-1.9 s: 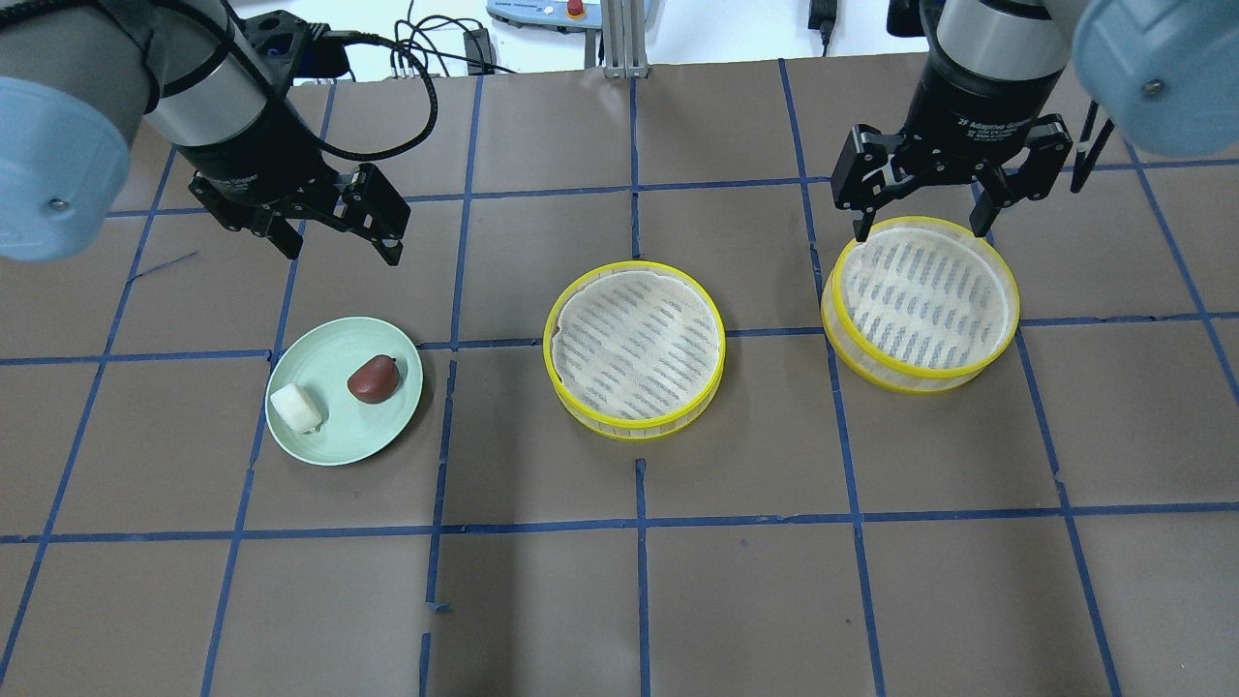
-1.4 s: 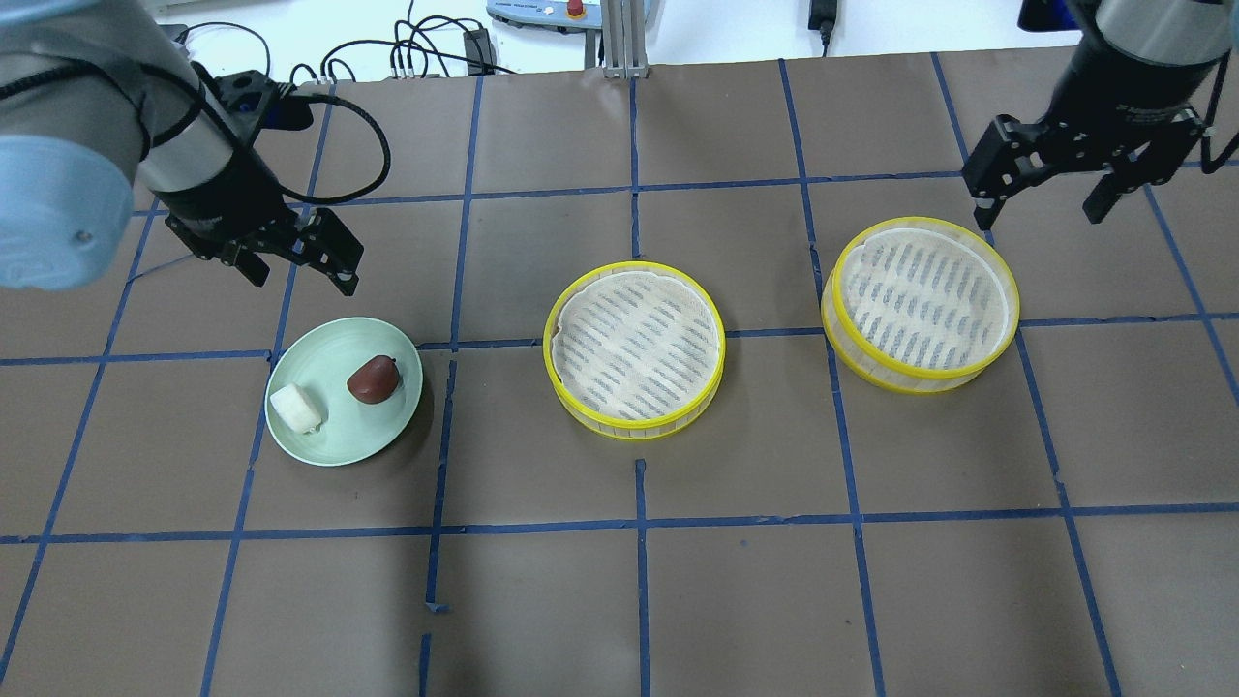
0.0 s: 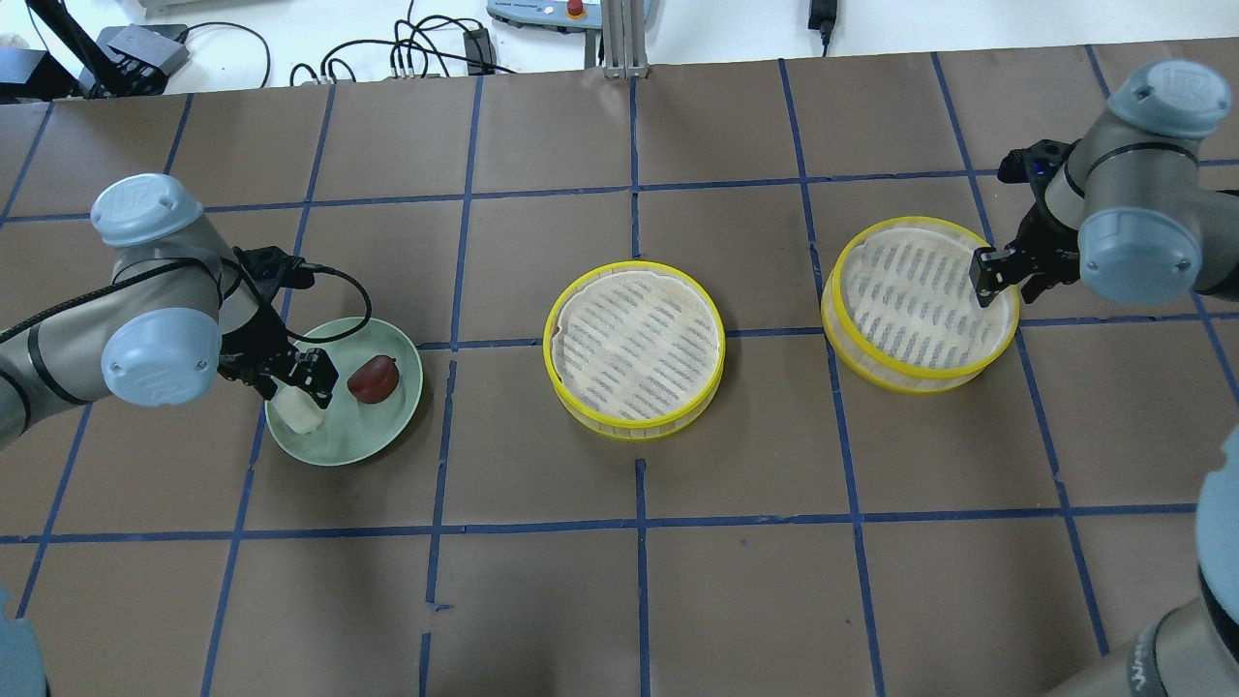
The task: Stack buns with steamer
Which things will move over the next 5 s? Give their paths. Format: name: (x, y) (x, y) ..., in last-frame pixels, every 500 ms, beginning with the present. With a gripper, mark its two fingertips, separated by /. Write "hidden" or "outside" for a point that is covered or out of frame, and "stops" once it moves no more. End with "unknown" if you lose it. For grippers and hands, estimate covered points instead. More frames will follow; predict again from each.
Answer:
white bun: (296, 409) (302, 405) (338, 352) (381, 319) (546, 300) (630, 299) (629, 311) (629, 312) hidden hidden hidden
yellow-rimmed steamer tray: (920, 304) (919, 311) (936, 283) (952, 262) (956, 256) (904, 257) (817, 259) (756, 270) (671, 289) (632, 314) (634, 323)
robot's left gripper: (274, 395)/(328, 402) (286, 399)/(295, 400) (294, 343)/(299, 344) (432, 287)/(437, 287) (594, 269)/(598, 268) (630, 288)/(637, 286) (598, 291)/(659, 280) (437, 249)/(510, 252) (321, 328)/(388, 336) (322, 346)/(383, 354) (343, 361)/(378, 365)
robot's right gripper: (982, 297)/(1025, 294) (999, 299)/(1005, 298) (1011, 280)/(1017, 280) (1060, 235)/(1067, 235) (1065, 239)/(1072, 239) (1006, 243)/(1014, 243) (918, 252)/(925, 252) (857, 263)/(864, 263) (769, 289)/(776, 290) (725, 313)/(731, 313) (729, 323)/(735, 324)

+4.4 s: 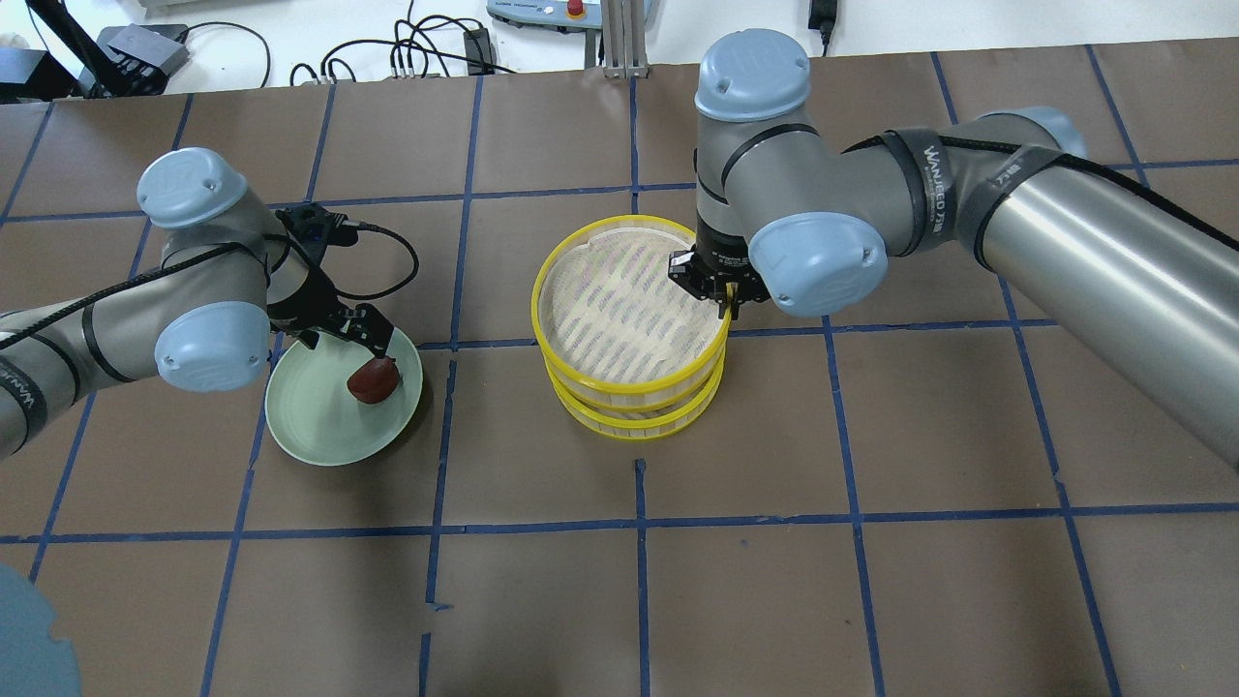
brown bun: (374, 379) (365, 381) (359, 381) (342, 359) (337, 323) (370, 296) (429, 272) (577, 264) (618, 287) (609, 296) (606, 298)
robot's left gripper: (319, 344)/(382, 352) (337, 358)/(382, 363) (355, 363)/(366, 364) (343, 331)/(349, 331) (323, 304)/(329, 304) (326, 279)/(333, 279) (425, 242)/(432, 241) (575, 235)/(582, 234) (630, 264)/(646, 261) (589, 254)/(663, 241) (411, 204)/(490, 205)
robot's right gripper: (726, 311)/(733, 311) (727, 321)/(734, 321) (730, 327)/(736, 327) (728, 327)/(734, 327) (720, 327)/(744, 328) (706, 295)/(779, 299) (800, 229)/(894, 236) (855, 224)/(959, 226) (858, 222)/(963, 222) stops

